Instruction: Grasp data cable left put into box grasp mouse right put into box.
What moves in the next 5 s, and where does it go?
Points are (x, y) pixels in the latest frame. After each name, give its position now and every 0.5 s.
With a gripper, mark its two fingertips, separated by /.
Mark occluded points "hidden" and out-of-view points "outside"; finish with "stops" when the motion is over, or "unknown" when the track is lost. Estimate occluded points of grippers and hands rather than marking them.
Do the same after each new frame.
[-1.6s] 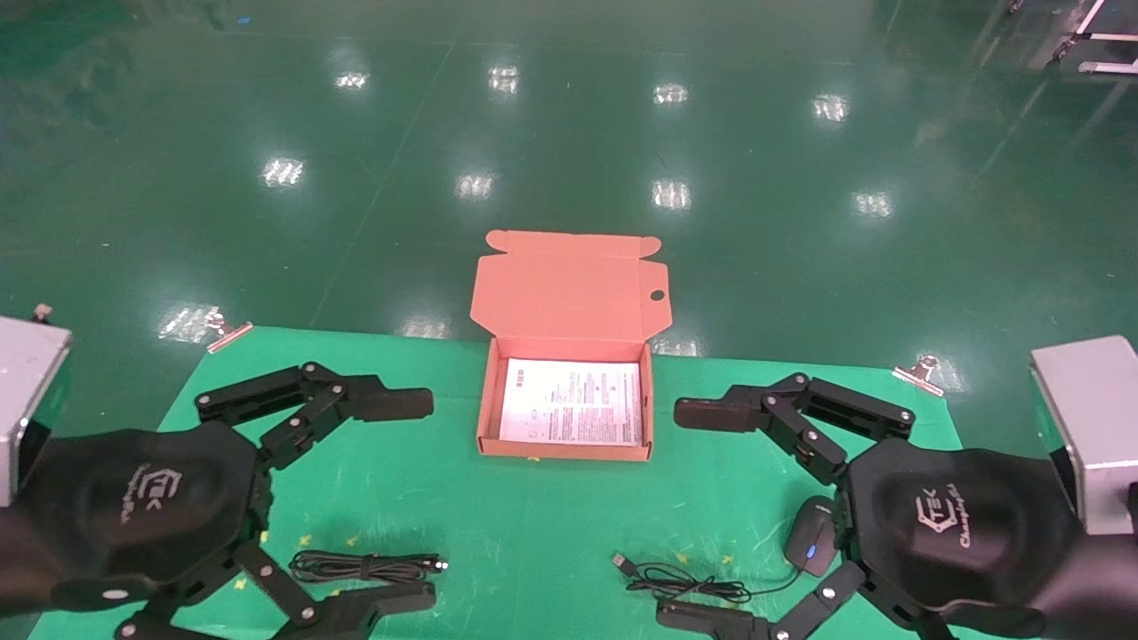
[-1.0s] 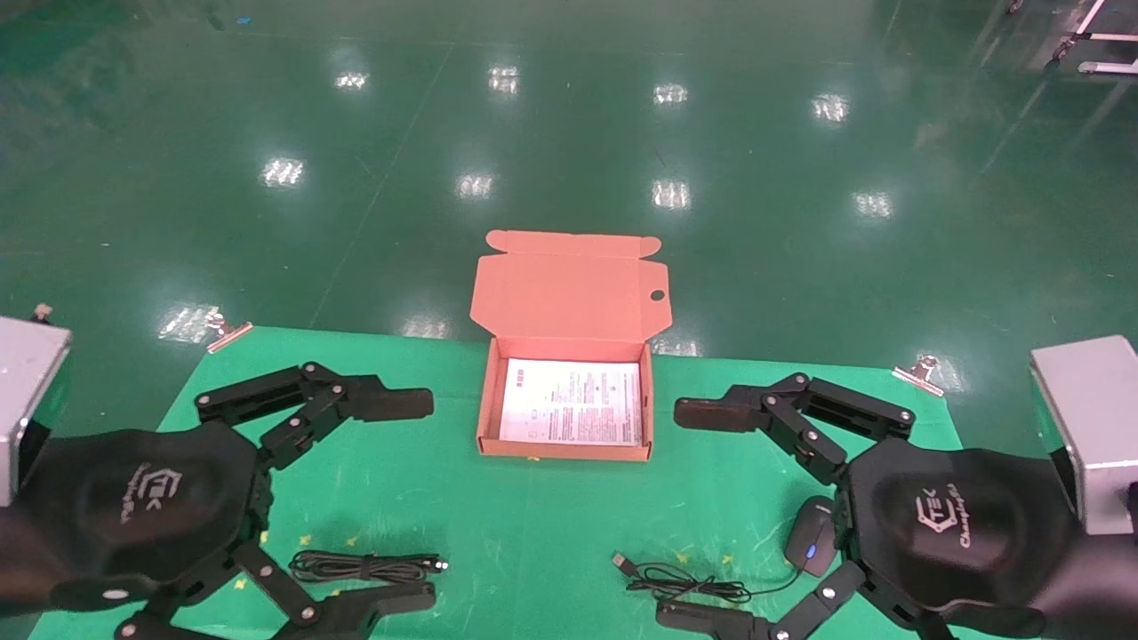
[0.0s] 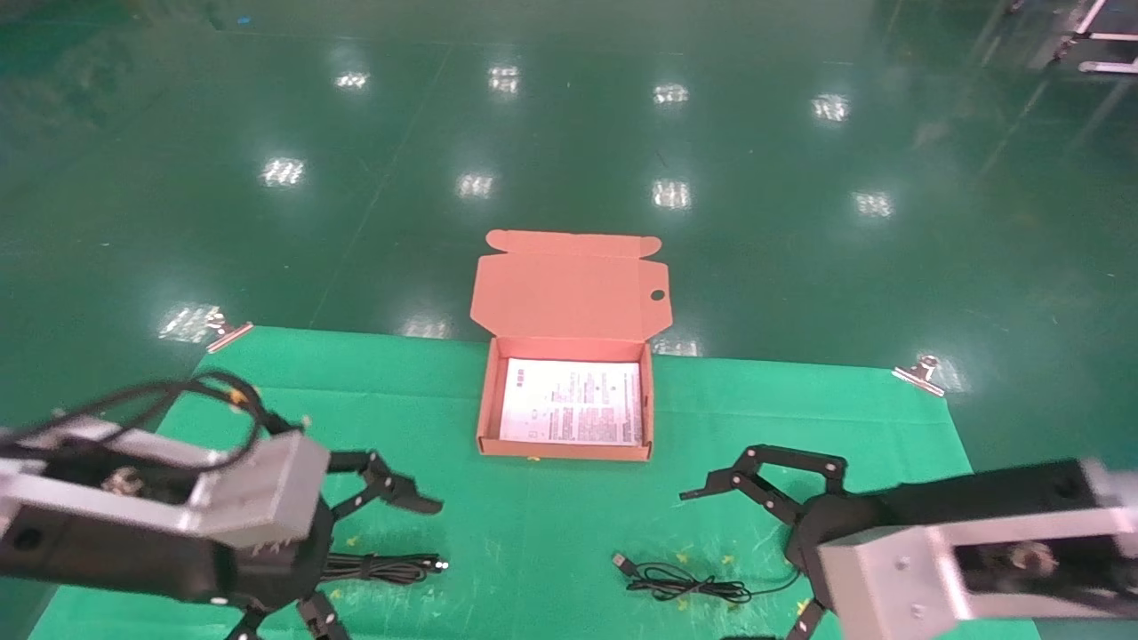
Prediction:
black coiled data cable: (365, 567) (365, 567) (365, 567) (365, 567) (365, 567) (365, 567) (365, 567) (365, 565) (367, 561) (356, 484) (368, 367)
black wired mouse: (813, 535) (813, 535) (813, 535) (813, 535) (813, 535) (813, 535) (813, 535) (813, 535) (813, 535) (816, 498) (746, 408)
robot's left gripper: outside/(423, 549) outside/(363, 562) (325, 637)/(351, 553) (339, 611)/(351, 536) (343, 608)/(352, 536) (345, 607)/(353, 537) (349, 602)/(354, 540) (353, 591)/(356, 553) (355, 578)/(356, 565) (346, 494)/(347, 487) (361, 351)/(361, 343)
robot's right gripper: (741, 638)/(706, 530) outside/(751, 561) (795, 632)/(749, 556) (747, 624)/(716, 547) (730, 621)/(702, 548) (731, 613)/(704, 544) (728, 605)/(705, 543) (720, 594)/(705, 554) (713, 581)/(708, 568) (741, 481)/(741, 477) (701, 264)/(702, 259)

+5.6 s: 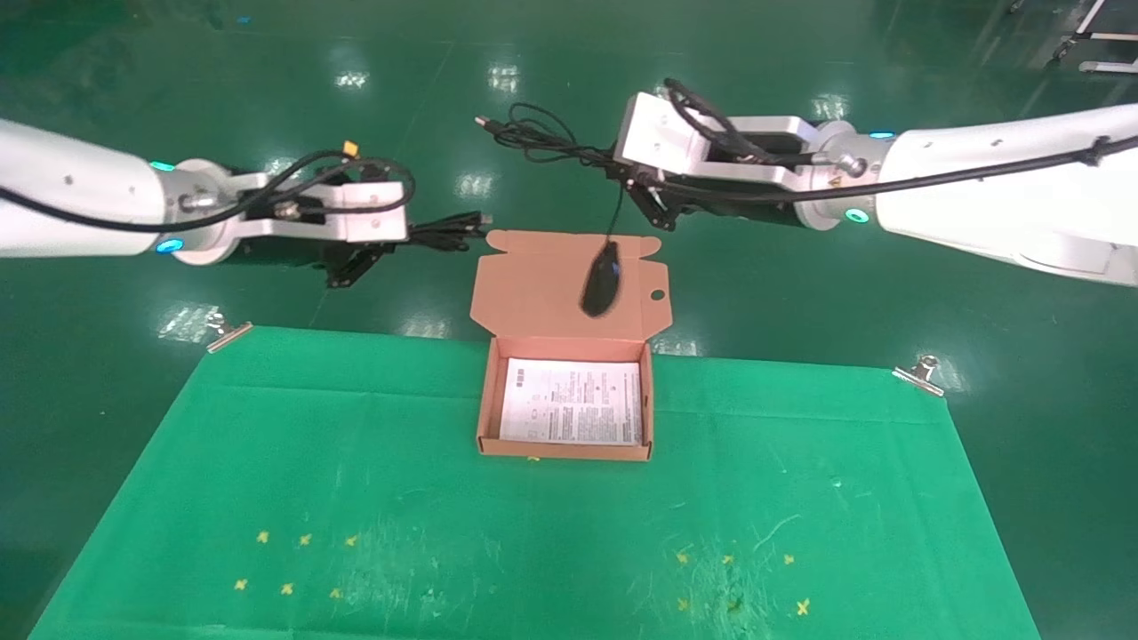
black coiled data cable: (405, 233) (407, 200) (384, 214) (346, 259) (329, 276) (329, 274) (329, 274) (383, 294) (459, 326) (549, 368) (567, 382)
black wired mouse: (601, 279) (590, 271) (574, 288) (555, 320) (541, 376) (539, 414) (542, 421) (553, 424) stops
robot's left gripper: (390, 245)/(389, 237) (392, 204)/(391, 196) (382, 220)/(381, 213) (329, 273)/(328, 265) (306, 290)/(306, 283) (306, 290)/(306, 283) (306, 291)/(306, 284) (344, 305)/(343, 298) (443, 334)/(444, 327) (522, 371)/(523, 365) (547, 386)/(548, 380)
robot's right gripper: (594, 168)/(595, 163) (560, 142)/(561, 138) (552, 162)/(553, 157) (531, 224)/(532, 220) (515, 283)/(515, 279) (536, 347)/(537, 343) (566, 372)/(567, 369) (581, 367)/(583, 358) (642, 328)/(653, 300) (711, 318)/(734, 263) (737, 324)/(766, 258)

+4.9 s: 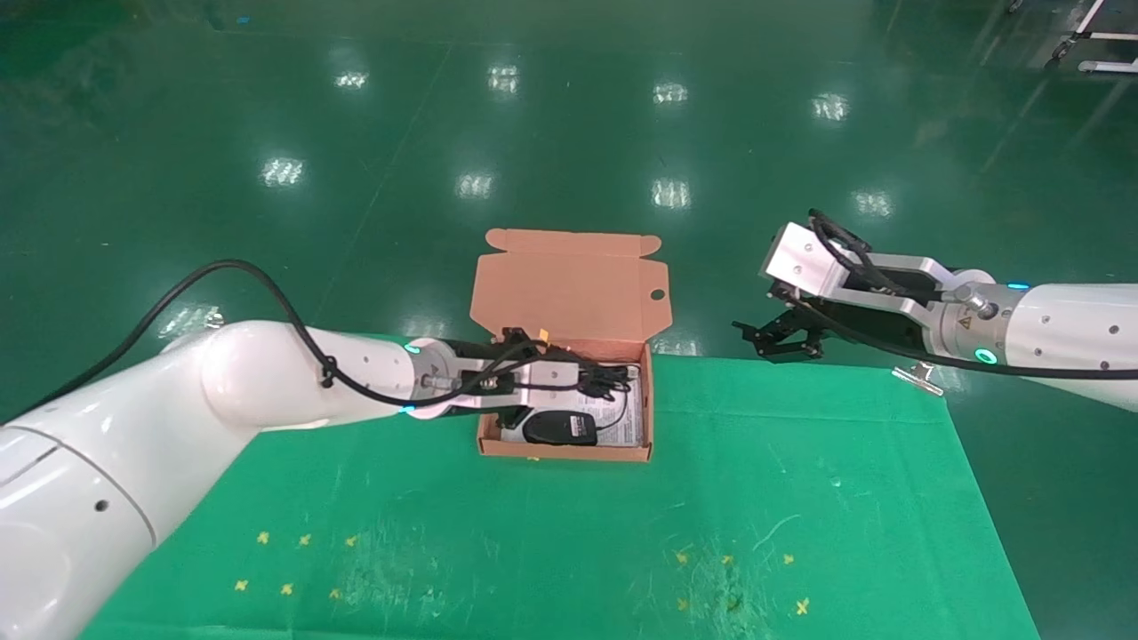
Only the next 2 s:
robot's left gripper: (544, 384)/(545, 378) (548, 390)/(549, 381) (533, 345)/(535, 318) (532, 340)/(527, 286) (545, 397)/(525, 328)
robot's right gripper: (735, 324)/(764, 258) (738, 325)/(768, 257) (747, 271)/(780, 199) (745, 282)/(776, 207) (698, 367)/(730, 295)

